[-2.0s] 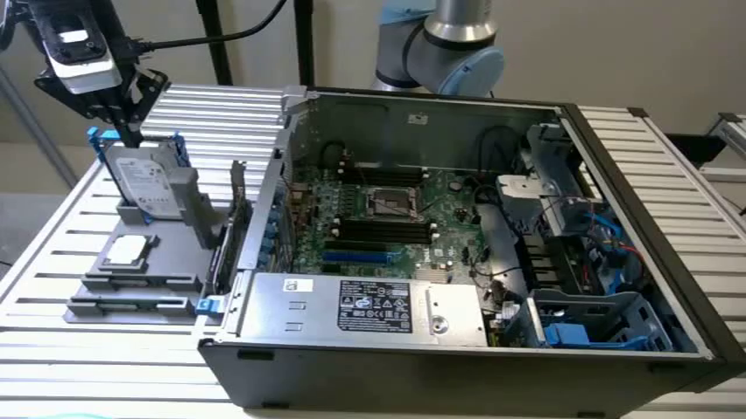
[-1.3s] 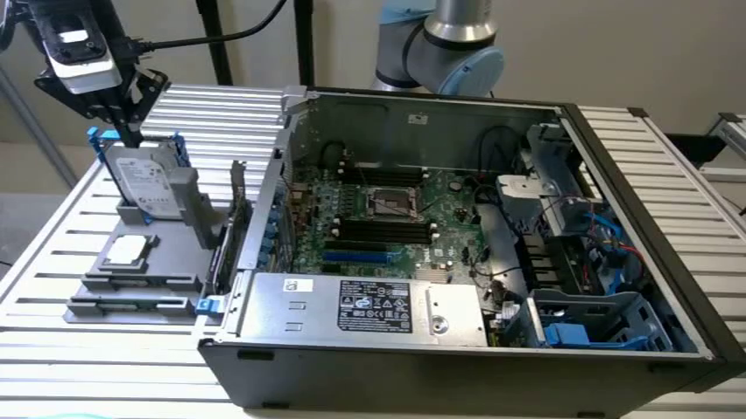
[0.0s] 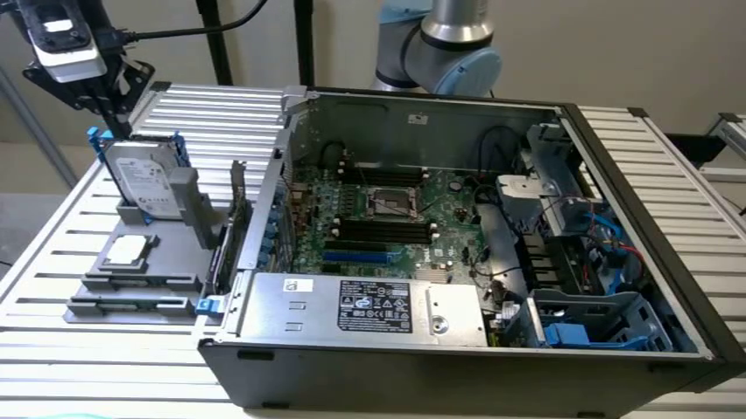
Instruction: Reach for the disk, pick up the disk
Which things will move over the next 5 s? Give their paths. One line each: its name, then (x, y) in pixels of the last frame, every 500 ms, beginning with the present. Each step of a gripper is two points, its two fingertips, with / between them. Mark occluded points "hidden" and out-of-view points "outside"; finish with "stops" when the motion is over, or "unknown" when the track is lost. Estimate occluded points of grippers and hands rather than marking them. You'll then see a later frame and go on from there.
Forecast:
black robot gripper: (119, 139)/(126, 137) (111, 132)/(118, 131) (106, 129)/(113, 128) stops

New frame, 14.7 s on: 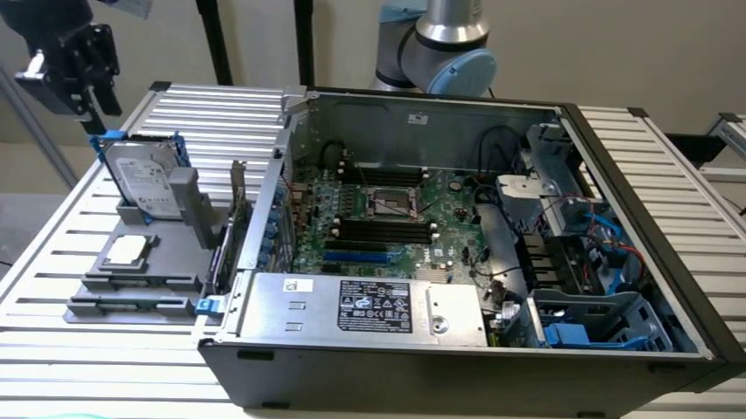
black robot gripper: (97, 134)/(114, 115) (99, 139)/(118, 119) (102, 145)/(121, 122) (104, 150)/(124, 125) (107, 156)/(128, 129) (109, 161)/(130, 133) (111, 164)/(132, 138) (111, 166)/(131, 139) (112, 167)/(130, 142) (113, 168)/(129, 145) (115, 168)/(128, 148)

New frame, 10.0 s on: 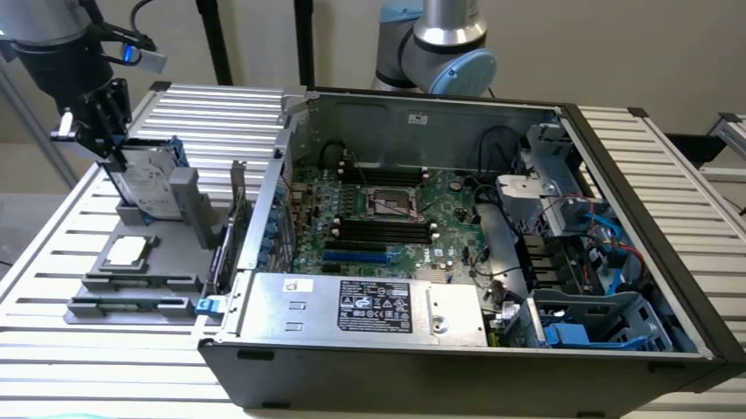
hard disk in blue caddy: (145, 178) (145, 178) (143, 175) (140, 166) (138, 157) (135, 148) (133, 135) (132, 120) (131, 106) (130, 91) (134, 75)
black robot gripper: (117, 172)/(122, 161) (117, 172)/(122, 161) (114, 168)/(120, 157) (109, 159)/(115, 147) (103, 149)/(109, 137) (98, 139)/(104, 128) (94, 125)/(100, 113) (92, 109)/(97, 97) (89, 93)/(94, 81) (86, 77)/(91, 65) (88, 59)/(94, 47)

